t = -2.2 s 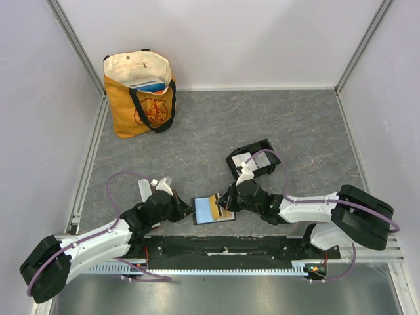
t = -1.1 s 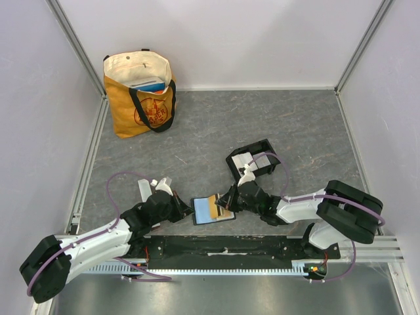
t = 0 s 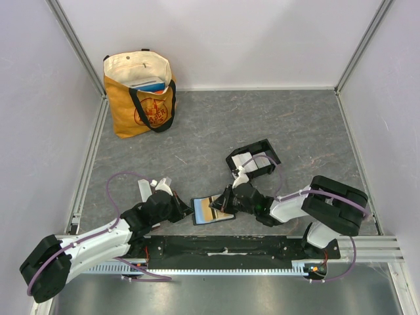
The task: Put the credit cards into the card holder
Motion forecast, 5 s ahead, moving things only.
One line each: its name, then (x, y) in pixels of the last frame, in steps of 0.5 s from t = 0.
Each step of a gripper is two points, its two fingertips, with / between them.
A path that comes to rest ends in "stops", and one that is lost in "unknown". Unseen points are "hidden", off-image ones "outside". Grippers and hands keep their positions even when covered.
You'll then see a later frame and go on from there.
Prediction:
robot's right gripper: (210, 206)/(210, 206) (211, 204)/(219, 204) (208, 207)/(215, 207) (204, 209)/(209, 208) (206, 208)/(214, 207) (205, 209)/(210, 209) (207, 180)/(224, 177) (240, 154)/(258, 154) (241, 158)/(258, 158) (239, 160)/(255, 160) (239, 160)/(253, 160)

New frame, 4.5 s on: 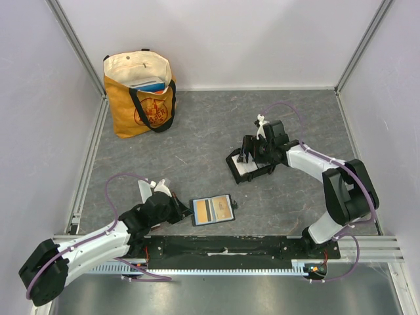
gold credit card with black stripe: hidden hidden hidden (255, 158) (257, 155) (262, 160) (266, 194) (261, 202) (258, 203) (245, 200) (213, 200)
robot's right gripper: (239, 160)/(255, 160) (240, 159)/(253, 159) (244, 157)/(253, 157) (252, 156)/(253, 156) (259, 151)/(259, 151) (258, 146)/(258, 146) (264, 189)/(264, 189) (261, 197)/(261, 197) (259, 197)/(259, 197) (248, 194)/(248, 194) (209, 195)/(209, 195)

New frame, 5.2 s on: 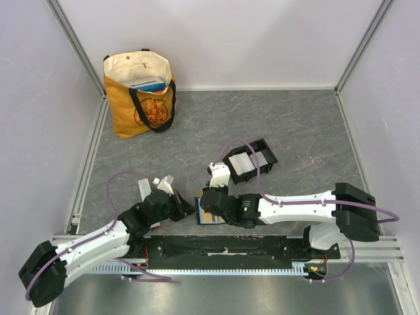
gold credit card with black stripe: (203, 200) hidden hidden hidden hidden hidden (217, 206) (216, 209) (215, 210) stops
robot's right gripper: (205, 195)/(205, 195) (202, 195)/(202, 195) (200, 196)/(200, 196) (203, 197)/(203, 197) (211, 195)/(211, 195) (226, 190)/(226, 190) (219, 200)/(219, 200) (218, 204)/(218, 204) (216, 205)/(216, 205) stops

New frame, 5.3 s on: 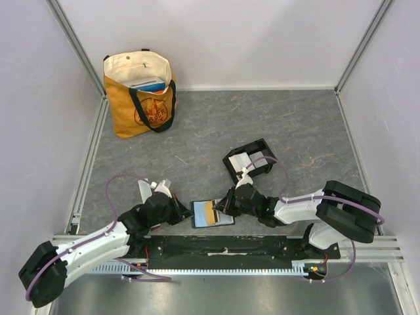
gold credit card with black stripe: (212, 213) (211, 213) (213, 214) (208, 214) (205, 214) stops
robot's right gripper: (214, 208)/(214, 208) (214, 208)/(214, 208) (209, 206)/(219, 207) (205, 209)/(215, 209) (202, 212)/(208, 212) (204, 209)/(213, 209) (204, 212)/(211, 212) (204, 212)/(212, 211) (217, 178)/(233, 175) (241, 159)/(259, 158) (241, 158)/(258, 158)

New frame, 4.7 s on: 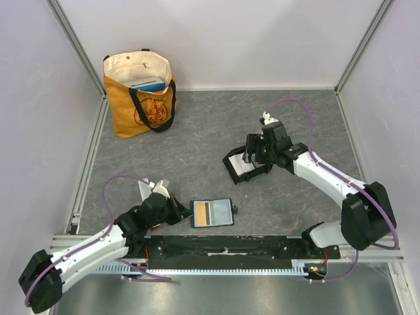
black credit card: hidden hidden hidden hidden hidden hidden hidden (251, 159) (254, 156) (256, 165) (251, 198)
robot's right gripper: (244, 158)/(261, 158) (241, 156)/(257, 157) (241, 157)/(257, 157) (240, 157)/(257, 157) (237, 160)/(252, 160) (238, 160)/(250, 160) (241, 158)/(249, 158) (248, 157)/(248, 157) (254, 152)/(254, 152) (258, 154)/(258, 154) (252, 196)/(252, 196)

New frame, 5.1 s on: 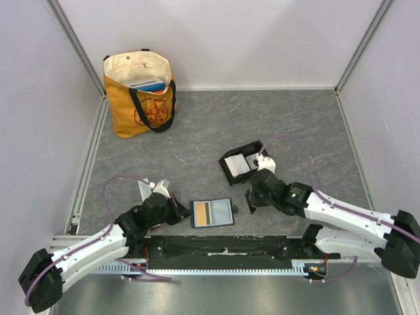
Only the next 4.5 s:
black credit card: (251, 201) (246, 209) (242, 203) hidden hidden hidden hidden (215, 204) (213, 207) (212, 209)
robot's right gripper: (251, 197)/(251, 197) (247, 204)/(247, 204) (242, 198)/(242, 198) (205, 199)/(205, 199) (200, 195)/(200, 195) (201, 197)/(201, 197) (212, 196)/(212, 196) (216, 200)/(216, 200) (215, 206)/(215, 206) (213, 206)/(213, 206)

